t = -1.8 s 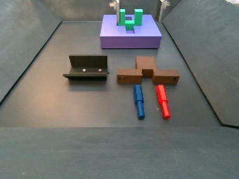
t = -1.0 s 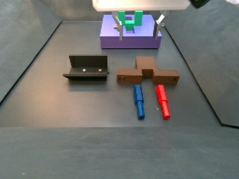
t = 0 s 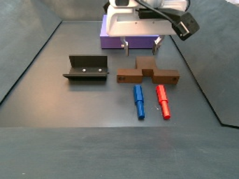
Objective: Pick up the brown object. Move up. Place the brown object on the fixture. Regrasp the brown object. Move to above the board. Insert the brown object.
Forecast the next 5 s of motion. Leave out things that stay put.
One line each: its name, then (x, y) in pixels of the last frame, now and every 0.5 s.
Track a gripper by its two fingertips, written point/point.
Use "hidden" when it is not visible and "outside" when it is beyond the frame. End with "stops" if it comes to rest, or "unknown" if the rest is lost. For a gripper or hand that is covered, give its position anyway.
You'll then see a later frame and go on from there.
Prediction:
brown T-shaped block: (148, 72) (148, 72) (148, 72) (148, 72) (148, 72) (148, 72) (147, 72) (146, 70) (146, 66) (147, 62) (147, 58)
gripper: (126, 54)/(152, 53) (129, 58)/(153, 57) (132, 60)/(156, 58) (131, 62)/(155, 61) (131, 64)/(155, 63) (132, 64)/(155, 63) (136, 64)/(151, 63) (136, 63)/(147, 63) (137, 64)/(147, 63) (136, 62)/(147, 61) (137, 49)/(149, 49)

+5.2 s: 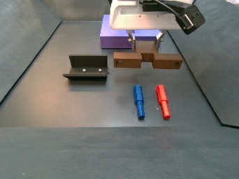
brown T-shaped block: (148, 56) (130, 42) (115, 30) (106, 32) (98, 42) (89, 54) (87, 61) stops
gripper: (137, 49)/(149, 49) (124, 35)/(137, 35) (112, 17)/(125, 19) (104, 15)/(117, 16) (95, 26)/(108, 28) (85, 39)/(98, 40) (82, 45)/(94, 46) (76, 46)/(102, 48) (76, 30)/(104, 33) (68, 16)/(98, 20) (63, 18)/(94, 19)

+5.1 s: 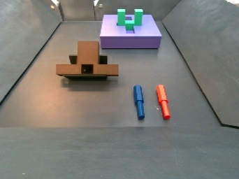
gripper: (62, 18)/(94, 18) (56, 15)/(89, 14) (60, 17)/(91, 11) (64, 24)/(93, 19) (68, 32)/(95, 28) (73, 38)/(100, 34) (73, 40)/(100, 37) (72, 43)/(99, 40) (73, 50)/(100, 47) (74, 53)/(101, 51) (75, 53)/(101, 51)

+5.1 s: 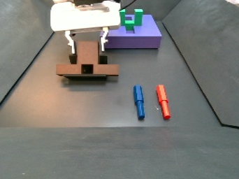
brown T-shaped block: (88, 62) (88, 62) (90, 60) (90, 58) (90, 54) (87, 32) (83, 2) hidden hidden hidden hidden
gripper: (75, 54)/(101, 51) (76, 55)/(102, 53) (83, 53)/(95, 52) (83, 51)/(95, 50) (85, 52)/(97, 51) (80, 23)/(94, 22) outside outside outside outside outside

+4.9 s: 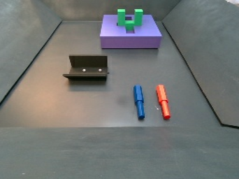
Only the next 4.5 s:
brown T-shaped block: hidden hidden hidden hidden hidden hidden (131, 3) (131, 6) (131, 12) (131, 16)
gripper: outside outside outside outside outside outside outside outside outside/(130, 3) (130, 4)/(130, 7)

